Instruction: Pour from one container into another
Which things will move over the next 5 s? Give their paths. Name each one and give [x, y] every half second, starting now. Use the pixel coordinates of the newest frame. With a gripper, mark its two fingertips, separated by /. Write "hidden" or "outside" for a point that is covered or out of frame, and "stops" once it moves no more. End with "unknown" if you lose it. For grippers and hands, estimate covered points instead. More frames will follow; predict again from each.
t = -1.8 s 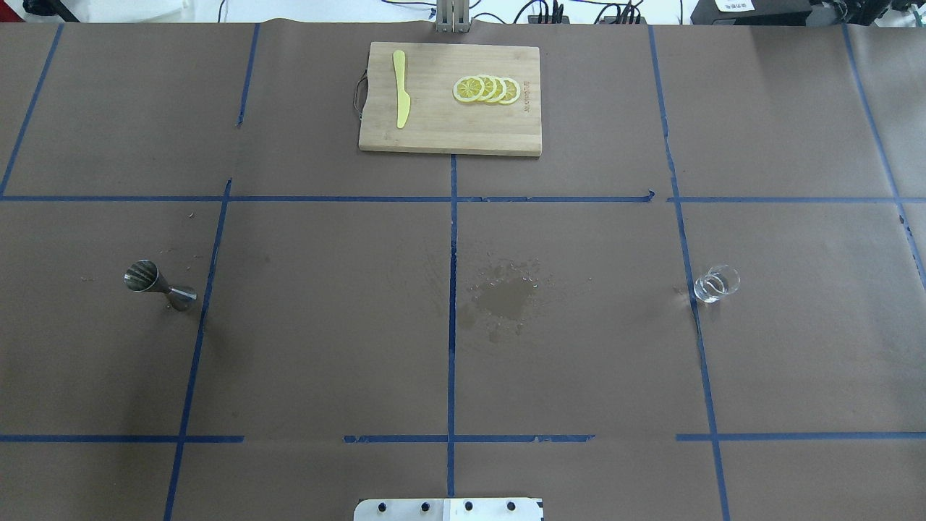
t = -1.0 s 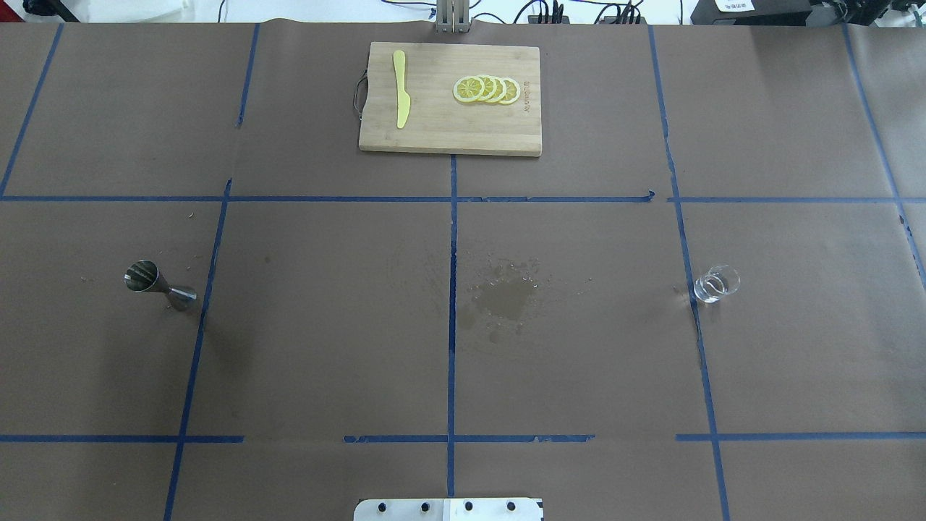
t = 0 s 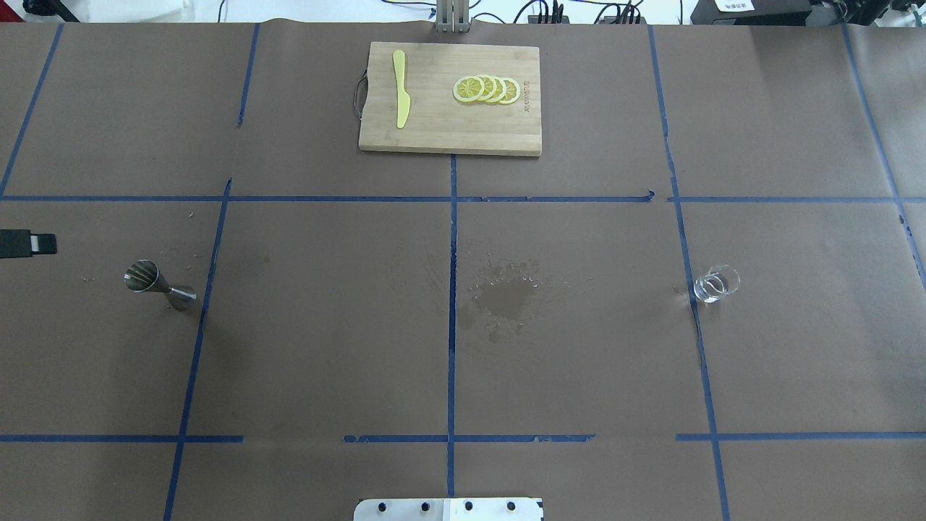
robot's left gripper: outside/[59, 247] [88, 323]/[150, 311] [94, 359]/[159, 340] [165, 357]/[223, 334] [146, 337]/[204, 312] [123, 322]/[179, 296] [125, 317]/[179, 292] [139, 305]/[191, 279] [136, 285]/[184, 262] [140, 281]/[181, 262] [154, 279]/[188, 263]
robot's right gripper: outside outside [826, 201]/[892, 222] [794, 227]/[858, 249] [751, 253]/[814, 275] [744, 258]/[806, 279] [743, 258]/[806, 280] [744, 259]/[806, 280] [743, 263]/[806, 285] stops

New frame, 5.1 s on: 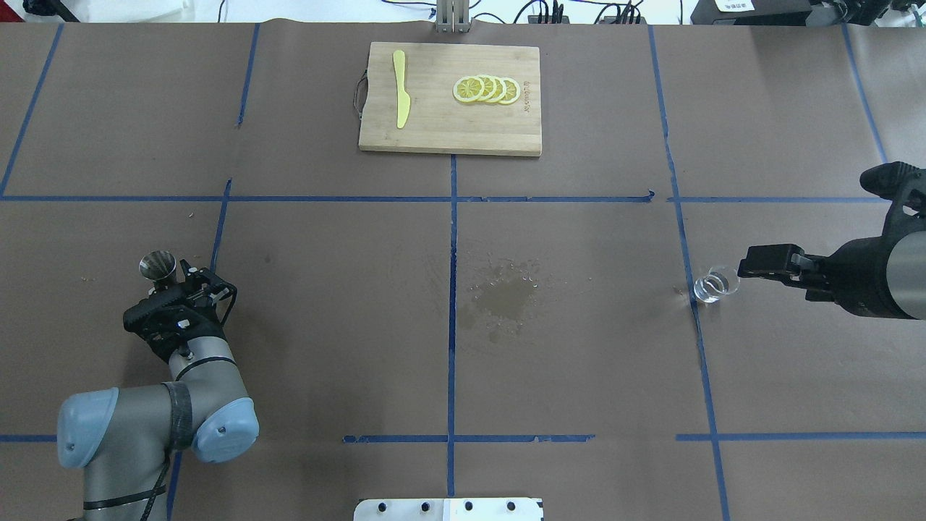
steel double-cone jigger: [174, 275] [148, 222] [122, 169] [141, 152] [189, 140] [243, 143] [280, 159] [308, 178] [325, 200] [328, 205] [330, 208]
robot's left gripper: [156, 278]/[186, 263] [144, 241]/[156, 234] [113, 172]/[126, 164] [146, 152]/[159, 145] [202, 146]/[215, 139] [240, 153]/[254, 148] [314, 164]/[327, 162] [335, 184]/[347, 185] [347, 206]/[359, 208] [348, 213]/[360, 215] [349, 214]/[361, 216]
robot's right gripper: [742, 269]/[805, 290] [742, 269]/[805, 291] [740, 278]/[804, 298] [731, 306]/[797, 318] [729, 309]/[796, 319] [729, 308]/[796, 319] [722, 318]/[787, 328] [720, 316]/[785, 325] [722, 306]/[785, 313] [709, 295]/[770, 302] [693, 296]/[752, 302]

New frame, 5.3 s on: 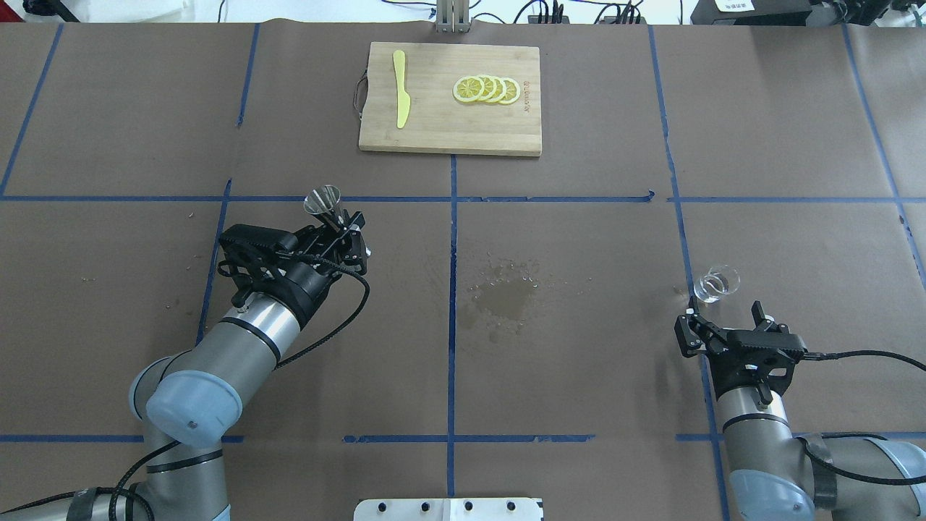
steel double-cone jigger: [331, 210] [331, 211] [331, 213] [331, 213] [331, 213] [331, 213] [331, 213] [331, 213] [331, 213] [334, 217] [355, 242]
small clear glass cup: [716, 284] [716, 284] [716, 284] [716, 284] [716, 284] [716, 284] [717, 284] [718, 284] [719, 278] [715, 266] [685, 240]
robot's left gripper: [349, 215]/[361, 216] [348, 216]/[360, 218] [348, 218]/[360, 220] [348, 218]/[360, 219] [348, 218]/[360, 219] [348, 218]/[360, 220] [348, 218]/[360, 220] [348, 218]/[359, 220] [347, 218]/[358, 220] [350, 220]/[362, 222] [369, 247]/[381, 250]
robot's right gripper: [694, 296]/[752, 302] [699, 288]/[756, 293] [691, 277]/[748, 284] [686, 273]/[743, 281] [687, 272]/[743, 280] [686, 272]/[742, 281] [690, 271]/[740, 279] [695, 270]/[736, 277] [701, 269]/[731, 274] [697, 253]/[728, 258] [674, 232]/[708, 230]

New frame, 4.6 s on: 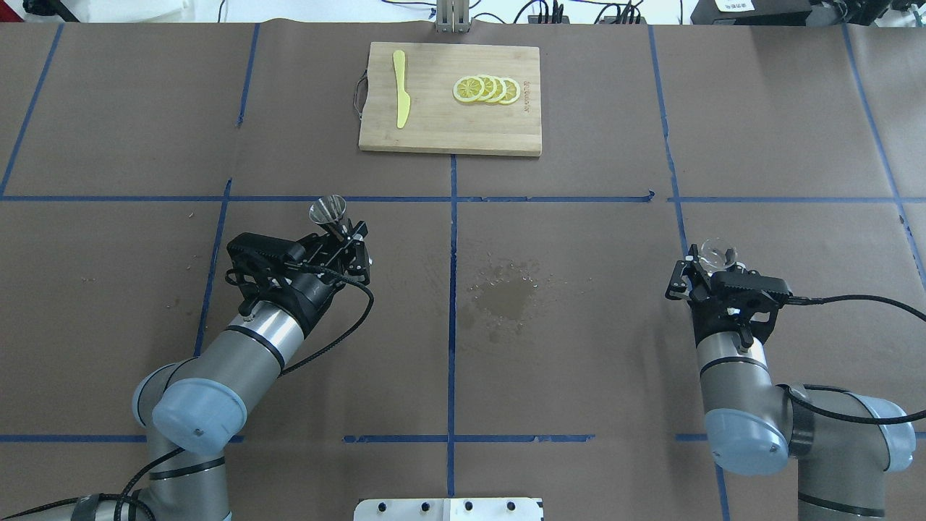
steel double-cone jigger: [337, 220] [362, 250] [403, 262] [441, 272] [451, 276] [471, 279] [484, 280] [491, 280] [498, 279] [498, 278] [507, 273]
small clear glass cup: [712, 259] [676, 233] [629, 217] [587, 203] [566, 194] [552, 185] [548, 186] [546, 192] [546, 197] [547, 198] [543, 205]
robot's left gripper: [353, 225]/[365, 227] [376, 254]/[387, 257] [417, 268]/[428, 273] [453, 275]/[465, 280] [462, 280]/[474, 286] [485, 284]/[497, 290] [492, 285]/[504, 291] [505, 283]/[517, 289] [504, 281]/[516, 288] [504, 280]/[515, 286] [514, 277]/[525, 284]
robot's right gripper: [694, 246]/[726, 250] [658, 226]/[693, 222] [596, 205]/[631, 195] [570, 200]/[604, 187] [553, 194]/[586, 178] [536, 187]/[568, 167] [538, 182]/[568, 159] [534, 195]/[563, 172] [536, 196]/[565, 173] [538, 195]/[566, 171] [535, 203]/[562, 178]

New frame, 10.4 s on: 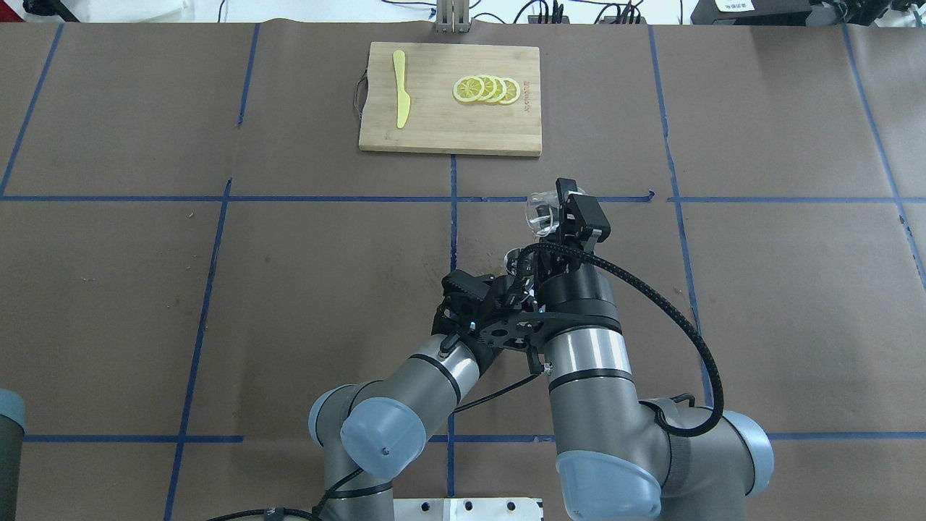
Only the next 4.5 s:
steel double-cone jigger: [517, 269] [517, 269] [516, 269] [514, 269] [510, 268] [496, 262] [456, 241] [391, 225] [327, 209] [263, 192]
small clear glass cup: [546, 213] [541, 211] [540, 208] [541, 201] [559, 183] [593, 162] [637, 157] [658, 160] [679, 163] [699, 166]
robot's left gripper: [523, 275]/[535, 281] [523, 275]/[535, 281] [523, 275]/[535, 282] [521, 276]/[533, 282] [517, 274]/[528, 280] [510, 267]/[522, 274] [466, 241]/[478, 246] [390, 208]/[402, 209] [320, 199]/[333, 199] [265, 181]/[279, 182]
robot's right gripper: [548, 205]/[563, 179] [543, 202]/[560, 176] [540, 201]/[561, 176] [534, 198]/[563, 174] [544, 178]/[579, 157] [576, 152]/[615, 135] [621, 151]/[660, 139] [668, 163]/[706, 154] [677, 159]/[715, 156] [675, 160]/[713, 160]

